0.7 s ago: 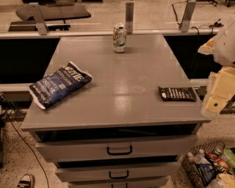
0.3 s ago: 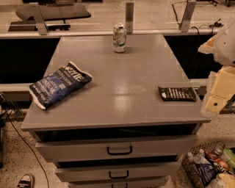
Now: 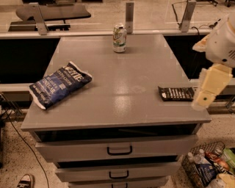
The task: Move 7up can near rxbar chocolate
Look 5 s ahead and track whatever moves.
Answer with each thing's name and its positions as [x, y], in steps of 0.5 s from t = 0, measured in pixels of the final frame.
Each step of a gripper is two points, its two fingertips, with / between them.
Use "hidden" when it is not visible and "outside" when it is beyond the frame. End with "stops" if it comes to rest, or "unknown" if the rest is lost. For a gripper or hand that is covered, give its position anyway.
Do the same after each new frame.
robot gripper: [197, 107]/[193, 48] [173, 92]/[176, 43] [159, 82]/[167, 39] [151, 75]/[160, 36] [142, 68]/[154, 32] [138, 62]/[151, 32] [134, 56]/[148, 31] [128, 51]/[142, 30] [120, 48]/[134, 30] [113, 45]/[125, 30] [109, 42]/[119, 32]

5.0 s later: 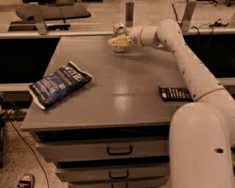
7up can: [120, 38] [121, 38] [131, 40] [145, 43] [159, 47] [173, 54] [178, 60] [180, 64] [181, 68] stops
robot gripper: [109, 42]/[119, 32] [113, 40]/[118, 33] [123, 42]/[127, 35] [137, 46]/[141, 37] [151, 50]/[155, 40] [164, 57]/[167, 47] [169, 63]/[173, 52] [170, 67]/[174, 55] [172, 71]/[176, 59] [176, 79]/[189, 56] [193, 77]/[212, 49]

